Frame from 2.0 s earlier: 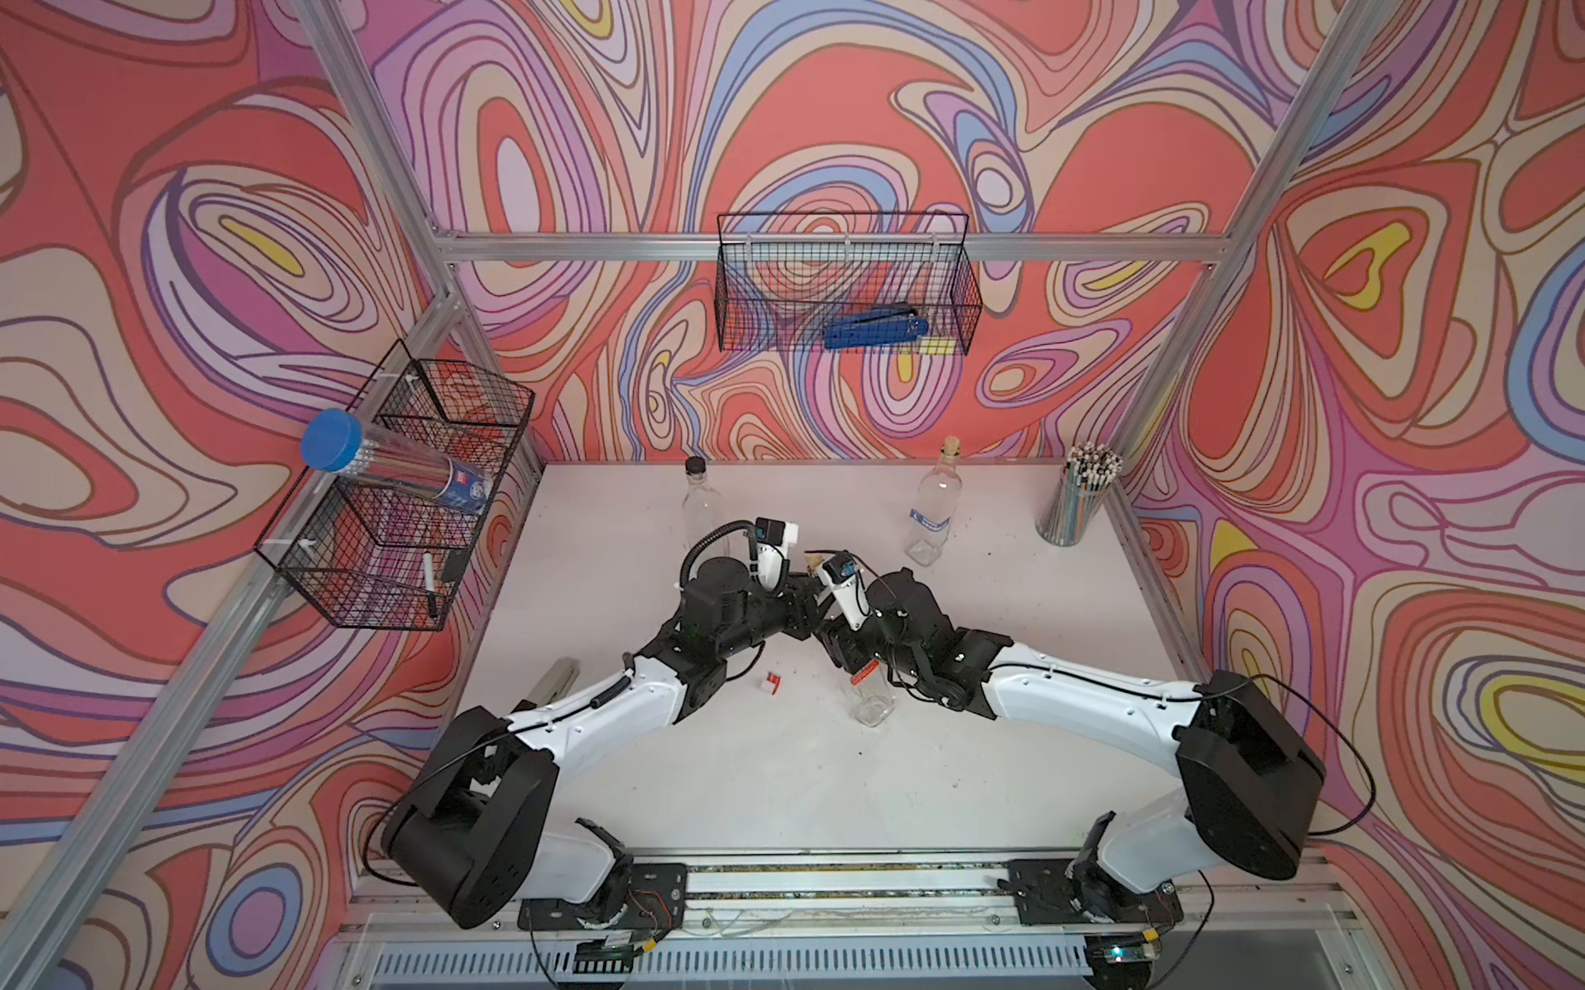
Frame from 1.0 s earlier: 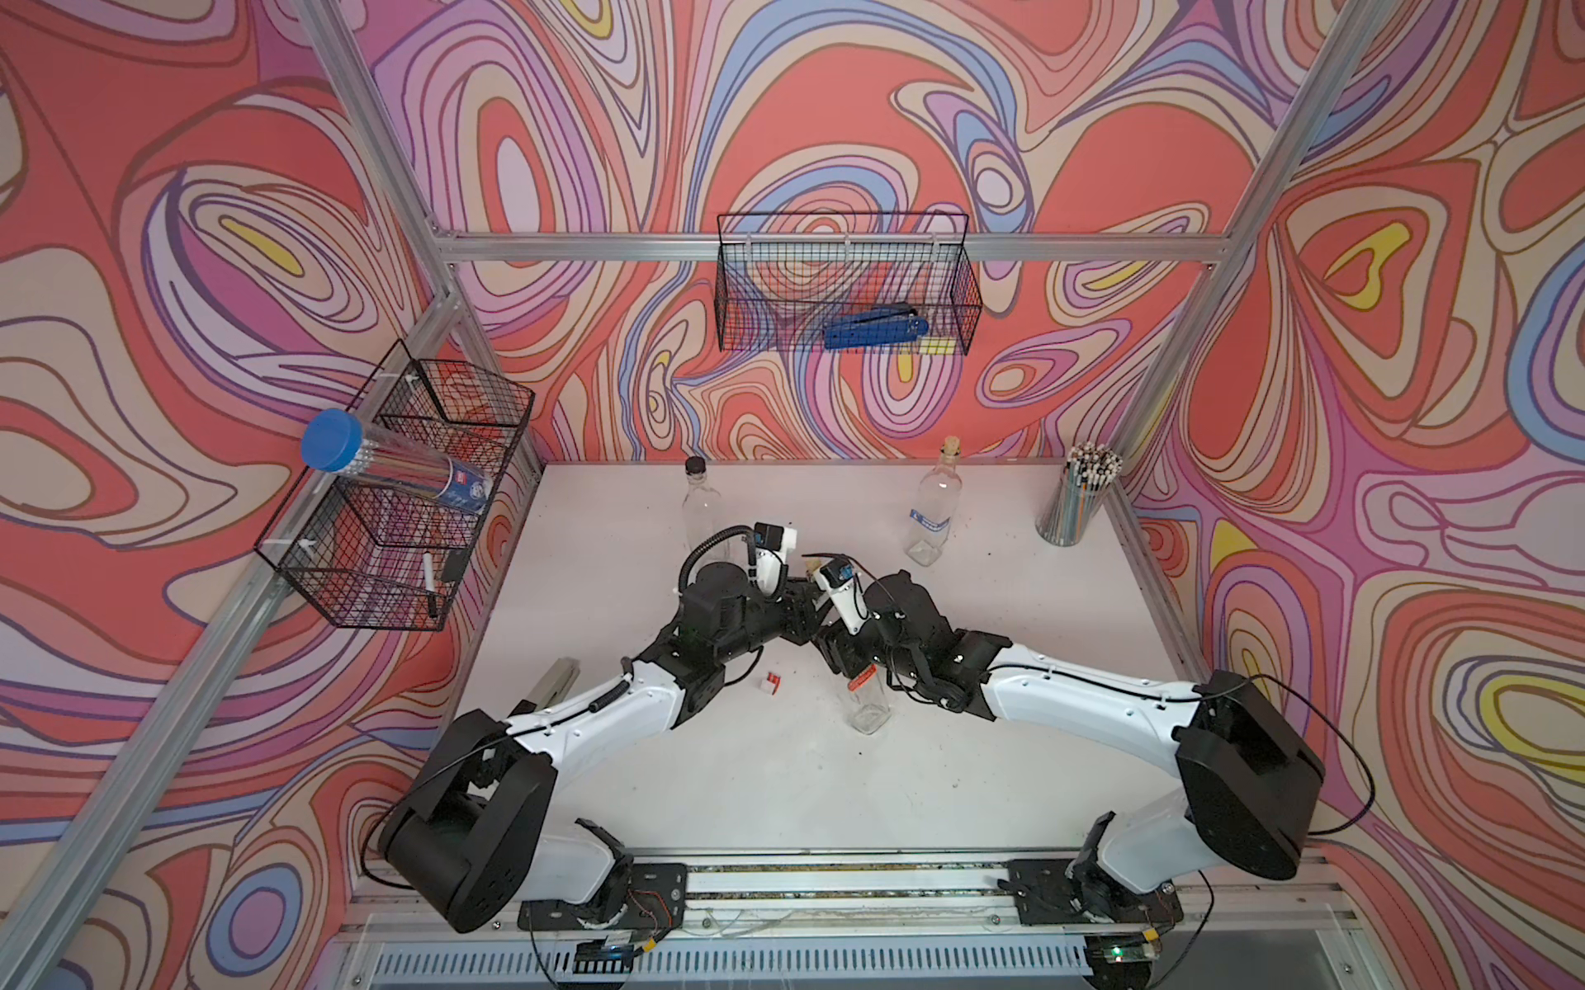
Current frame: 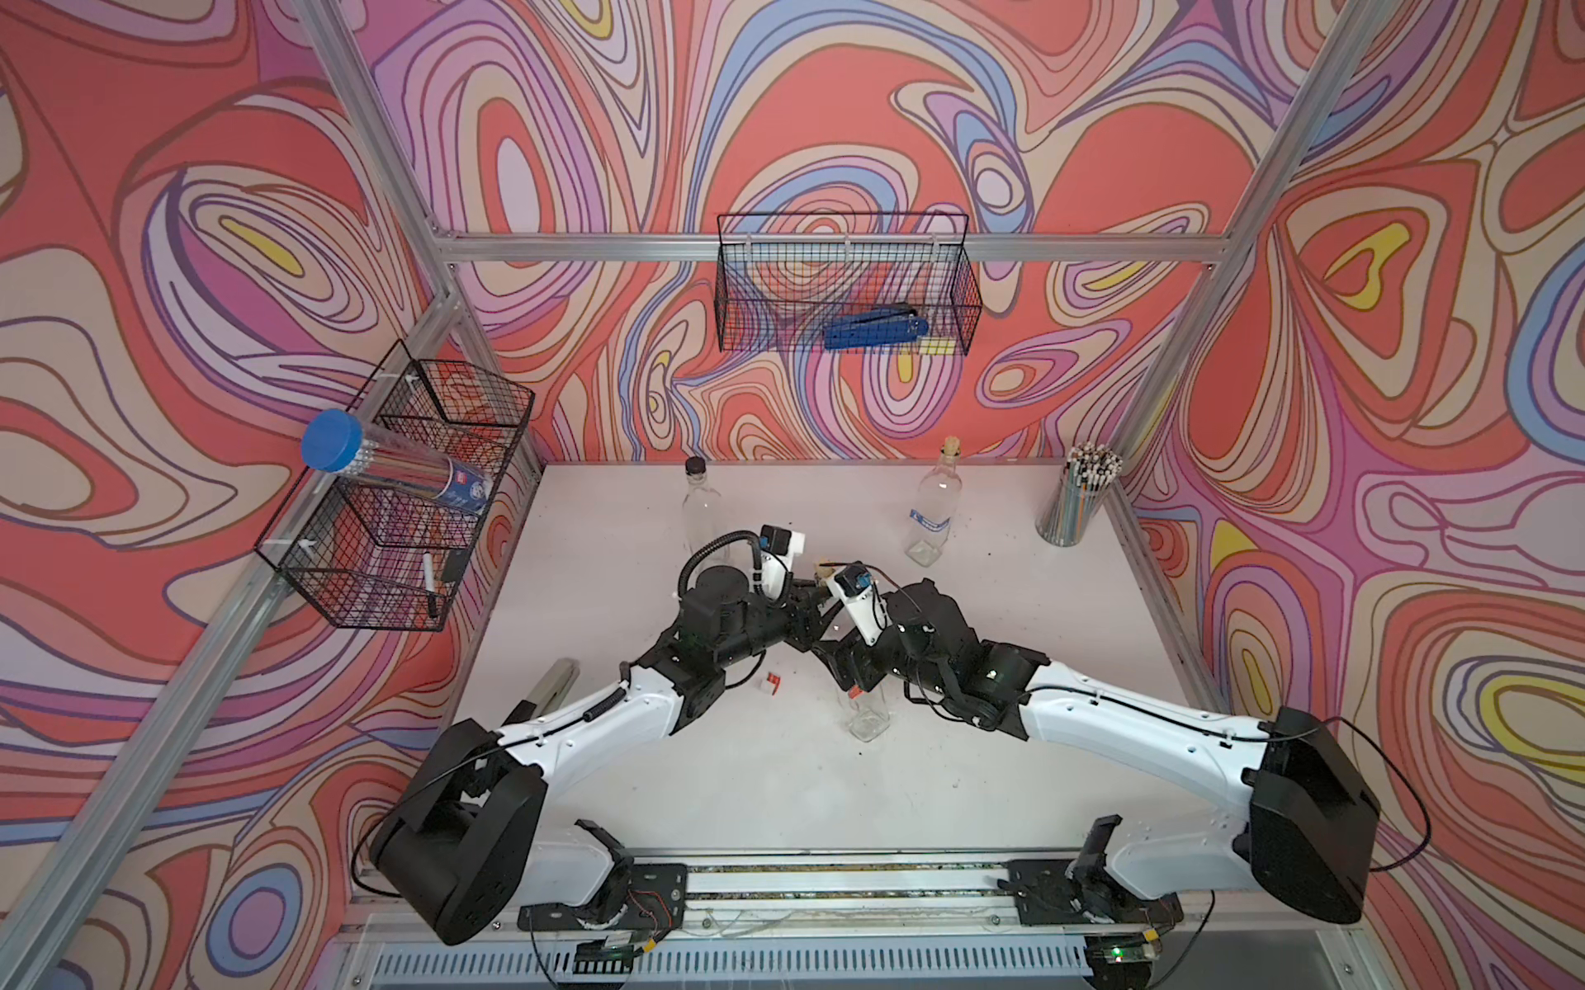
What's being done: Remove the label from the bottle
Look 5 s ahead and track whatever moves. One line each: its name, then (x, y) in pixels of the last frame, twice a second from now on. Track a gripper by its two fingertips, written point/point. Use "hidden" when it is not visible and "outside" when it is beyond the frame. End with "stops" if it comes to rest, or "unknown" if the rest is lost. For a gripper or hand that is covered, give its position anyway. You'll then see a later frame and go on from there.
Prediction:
robot's right gripper: (810, 646)/(849, 611) (821, 646)/(863, 608) (861, 606)/(893, 587) (838, 565)/(865, 550) (831, 574)/(847, 564) (835, 575)/(846, 569) (845, 591)/(878, 574) (876, 630)/(917, 613) (882, 699)/(919, 681) (848, 726)/(886, 696) (839, 713)/(879, 683)

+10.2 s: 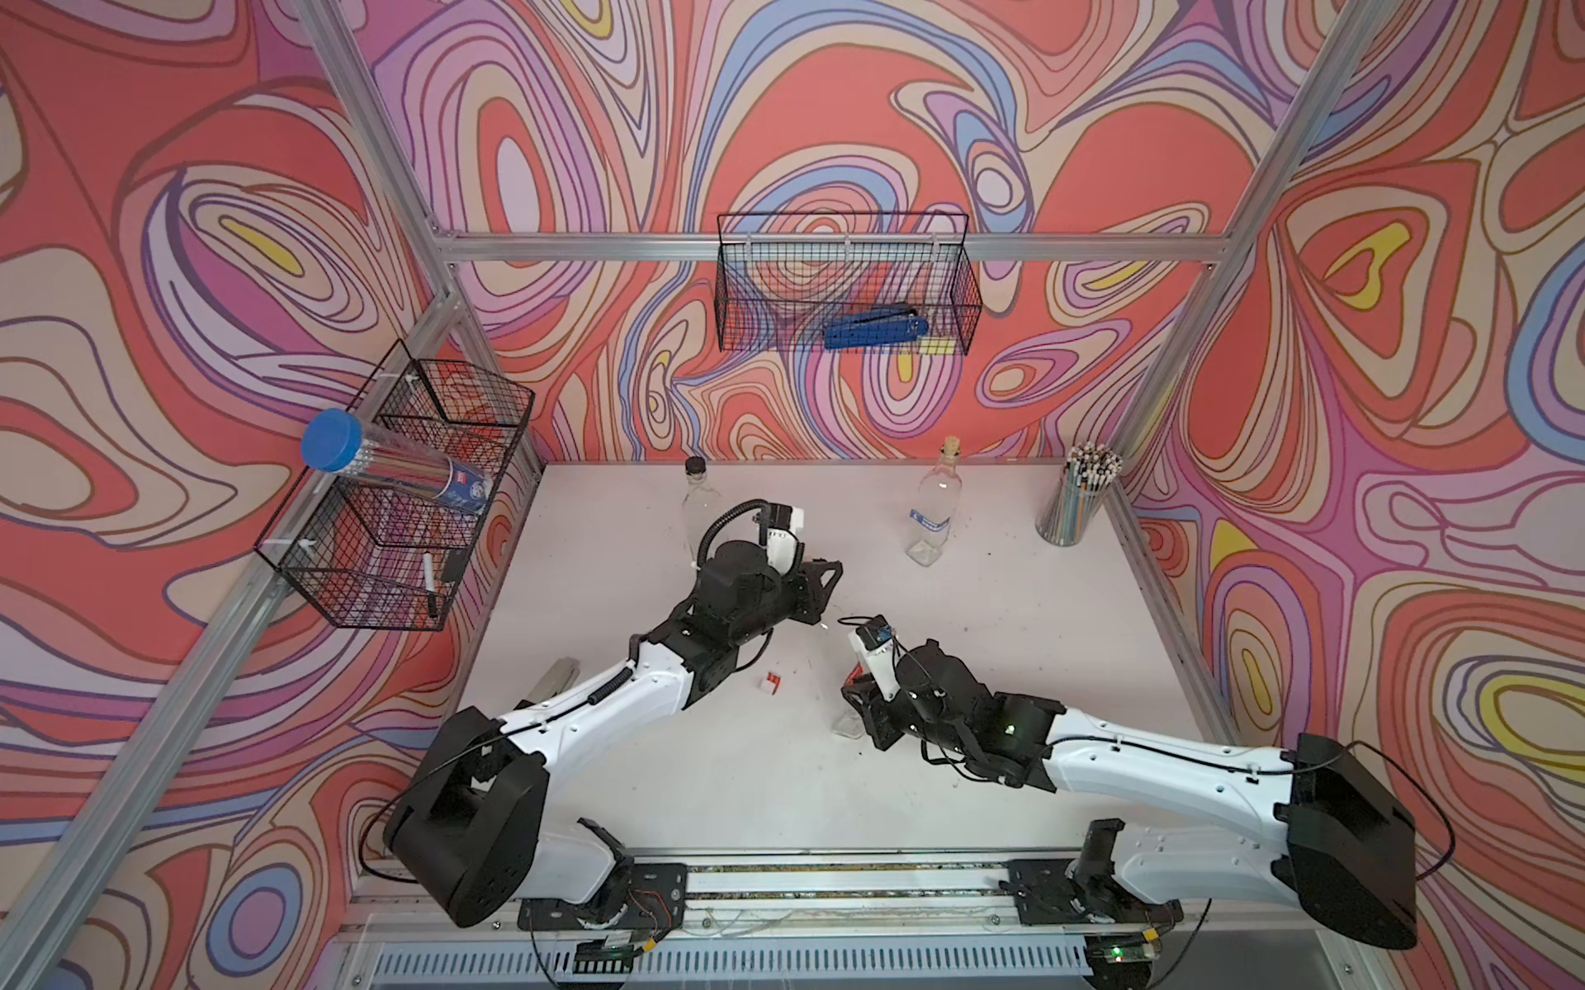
robot's right gripper: (843, 693)/(855, 684) (841, 700)/(860, 685) (850, 695)/(855, 691) (857, 692)/(858, 691) (863, 691)/(864, 690) (865, 690)/(867, 689) (869, 689)/(871, 688) (874, 687)/(875, 686) stops

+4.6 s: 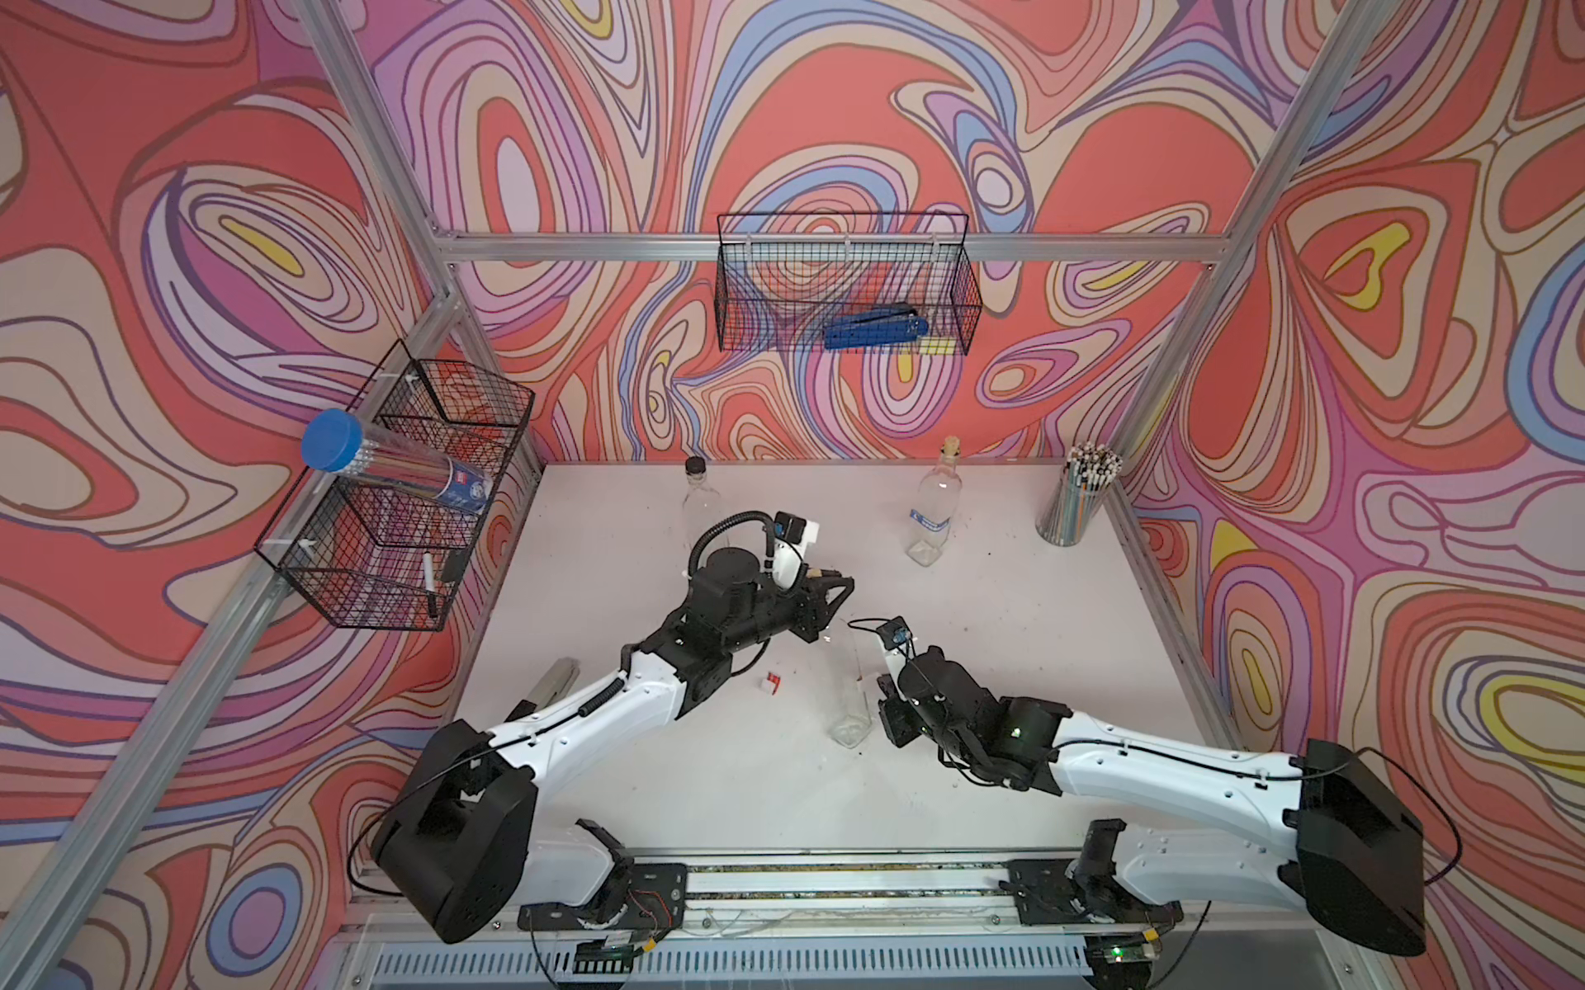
clear glass bottle with cork: (842, 663) (842, 663) (844, 661) (844, 661) (844, 661) (844, 661) (844, 661) (841, 655) (834, 620) (826, 561) (810, 529)
red label strip: (877, 681) (882, 678) (887, 676) hidden hidden hidden hidden (888, 643) (887, 646) (877, 651) (861, 651)
robot's left gripper: (841, 577)/(854, 585) (840, 579)/(854, 586) (840, 580)/(853, 588) (840, 582)/(854, 591) (842, 584)/(856, 594) (843, 585)/(856, 594) (844, 585)/(857, 595) (838, 580)/(852, 589) (839, 537)/(855, 545) (821, 465)/(837, 470) (814, 458)/(830, 464)

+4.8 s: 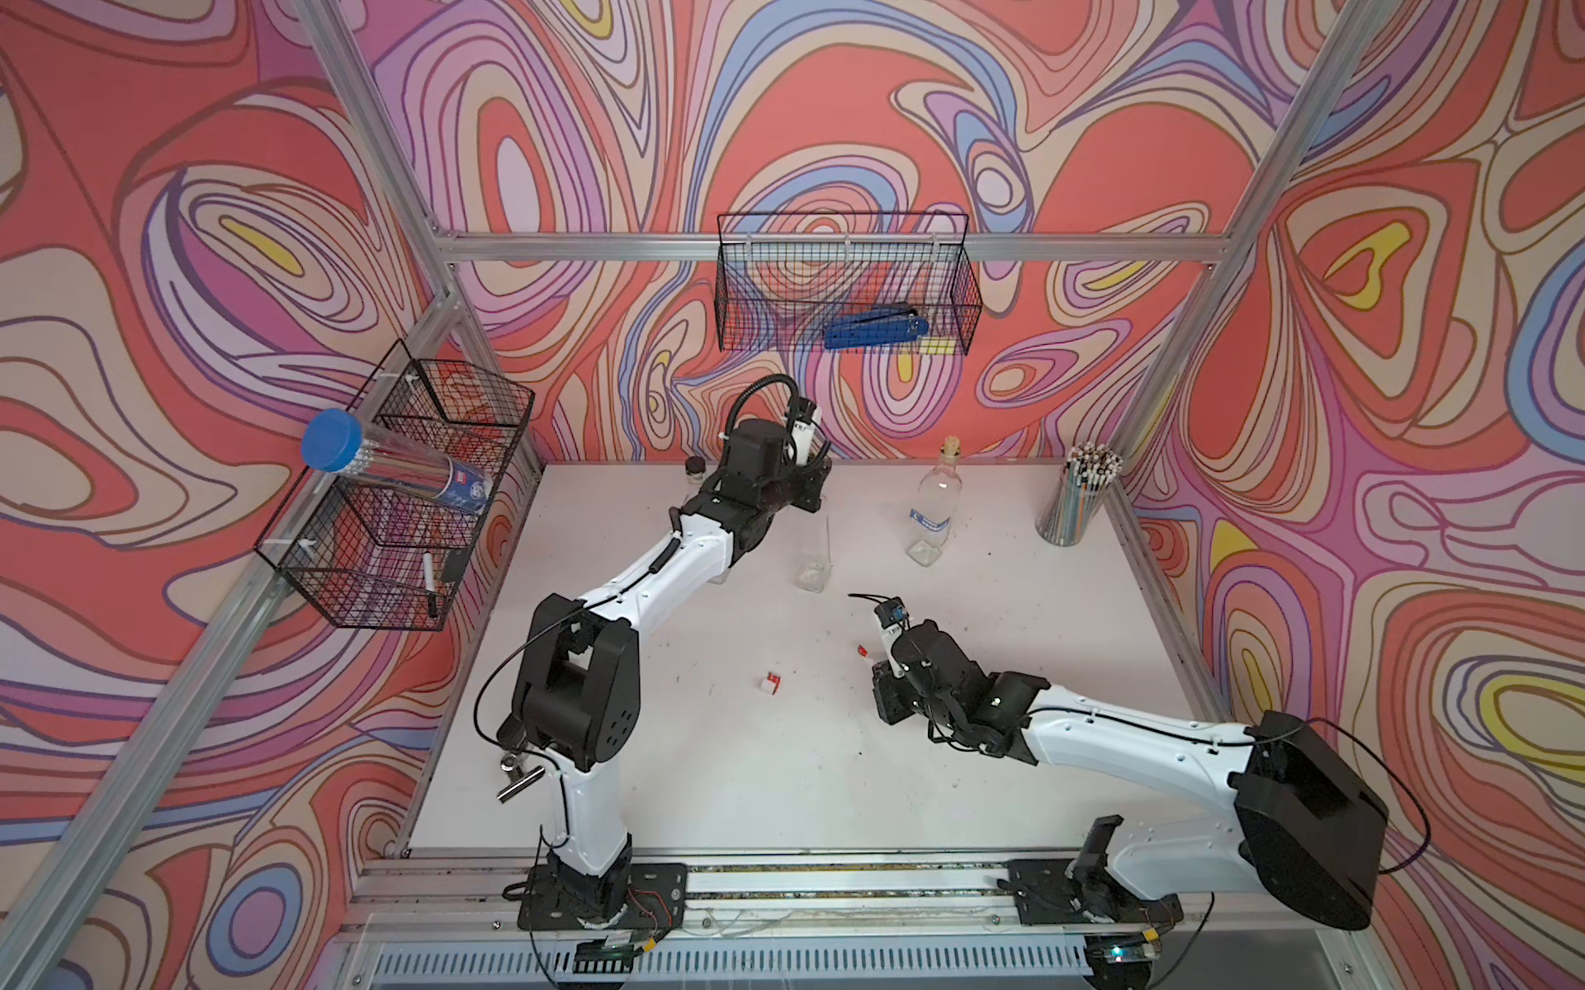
red label strip: (862, 651) (859, 651) (856, 651) (854, 651) (854, 651) (848, 657) (824, 665) (812, 661) hidden hidden hidden
robot's left gripper: (816, 457)/(832, 463) (810, 449)/(827, 456) (809, 449)/(825, 455) (799, 446)/(825, 455) (788, 452)/(825, 464) (764, 435)/(807, 444) (738, 447)/(785, 454) (737, 543)/(779, 550) (767, 631)/(803, 638) (781, 643)/(816, 647) (775, 643)/(811, 646)
robot's right gripper: (875, 671)/(876, 670) (866, 671)/(868, 670) (865, 671)/(867, 670) (865, 671)/(867, 670) (865, 671)/(867, 670) (857, 677)/(867, 671) (833, 688)/(873, 663) (821, 680)/(865, 657) (811, 674)/(852, 656) stops

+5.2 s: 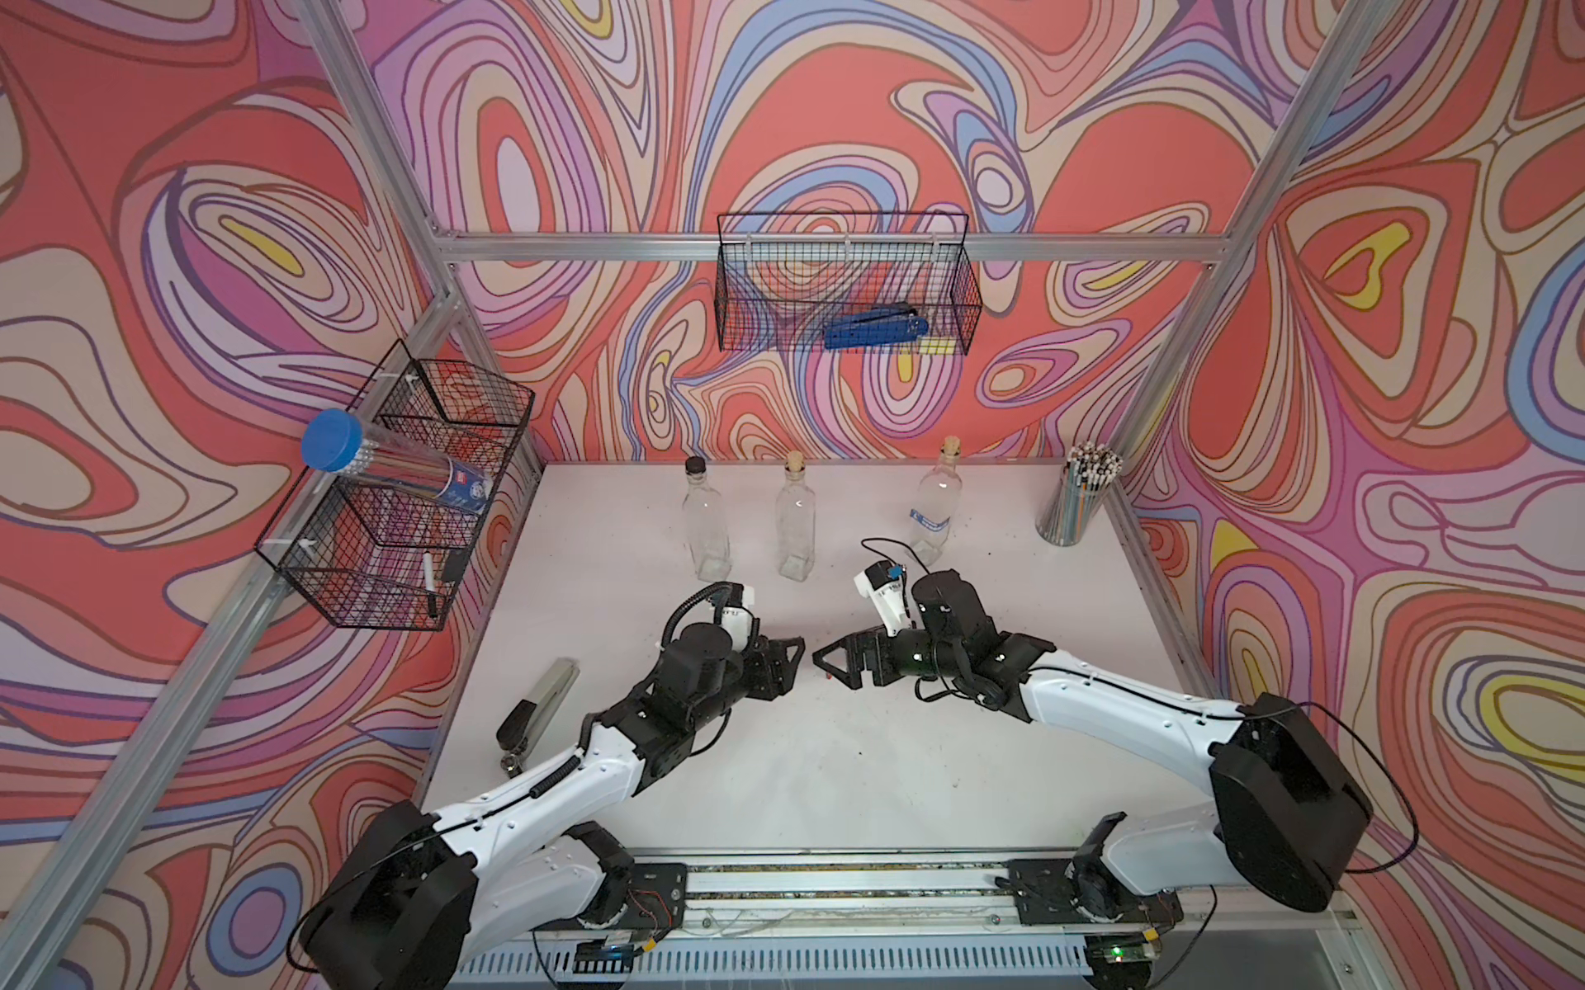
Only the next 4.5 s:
robot's right gripper: (815, 659)/(853, 645) (819, 650)/(863, 642) (827, 648)/(875, 639) (880, 622)/(938, 608) (880, 596)/(940, 584) (874, 594)/(933, 584) (878, 581)/(937, 572) (892, 519)/(952, 515) (923, 472)/(984, 474) (920, 451)/(977, 452)

